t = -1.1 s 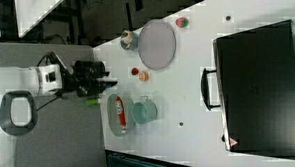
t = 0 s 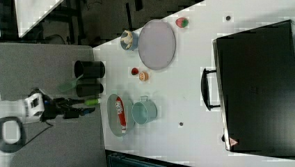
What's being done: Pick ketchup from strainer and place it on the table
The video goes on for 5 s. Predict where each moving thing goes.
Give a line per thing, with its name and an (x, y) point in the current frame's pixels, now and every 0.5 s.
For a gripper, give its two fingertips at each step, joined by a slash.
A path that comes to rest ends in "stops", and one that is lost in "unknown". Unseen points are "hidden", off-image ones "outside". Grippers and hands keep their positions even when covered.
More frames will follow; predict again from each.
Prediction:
red ketchup bottle: (121, 114) (121, 114) (121, 114) (122, 114) (121, 114) (118, 115) (111, 116) (96, 117) (99, 105) (112, 85) (142, 85)
robot gripper: (85, 101)/(95, 109) (86, 115)/(93, 116) (96, 117)/(101, 117) (113, 115)/(117, 116) (122, 114)/(125, 115) (120, 115)/(122, 115) (114, 115)/(117, 115) (99, 116)/(102, 116) (103, 103)/(106, 104) (117, 83)/(120, 84) (147, 84)/(150, 85)

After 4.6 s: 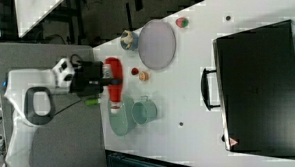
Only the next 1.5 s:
red ketchup bottle: (114, 83) (146, 86) (167, 90) (172, 97)
robot gripper: (119, 81)/(122, 81) (151, 85)/(154, 86) (172, 90)/(175, 91) (177, 96)/(180, 97)

